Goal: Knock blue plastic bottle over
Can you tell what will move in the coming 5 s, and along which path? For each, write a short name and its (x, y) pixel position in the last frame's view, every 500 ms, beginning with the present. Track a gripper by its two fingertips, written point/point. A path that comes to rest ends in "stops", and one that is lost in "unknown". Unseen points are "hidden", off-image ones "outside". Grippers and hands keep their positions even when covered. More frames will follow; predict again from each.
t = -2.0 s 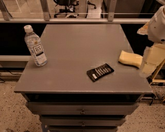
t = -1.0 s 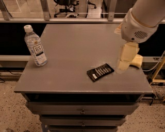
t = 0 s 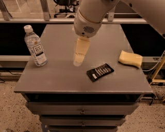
robot gripper with yellow fingers: (77, 64)/(73, 28) (70, 56)/(70, 21) (61, 50)/(66, 17) (57, 44)/(65, 13) (54, 43)/(62, 12) (46, 46)/(50, 16) (42, 48)/(44, 19) (40, 52)/(44, 25) (36, 52)/(41, 30) (32, 51)/(36, 34) (29, 49)/(34, 37)

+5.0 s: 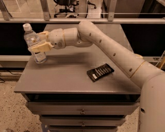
clear plastic bottle with white cap: (35, 45) (33, 43) (30, 36) (26, 22) (32, 19) (38, 22) (45, 29) (54, 36) (60, 43) (63, 46) (64, 48)
robot gripper with yellow fingers: (29, 49)/(34, 37) (27, 47)/(31, 35) (24, 42)/(28, 28) (20, 29)/(25, 14) (29, 27)/(31, 14) (34, 29)/(36, 16) (40, 34)/(42, 22) (50, 42)/(51, 30) (58, 48)/(57, 36) (61, 53)/(60, 39) (62, 55)/(61, 39)

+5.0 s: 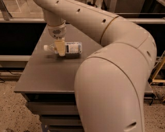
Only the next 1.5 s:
clear plastic bottle with white cap: (64, 48) (63, 52) stops
robot gripper with yellow fingers: (62, 55)/(61, 39) (66, 57)/(64, 32) (71, 54)/(72, 27) (75, 51)/(78, 24)

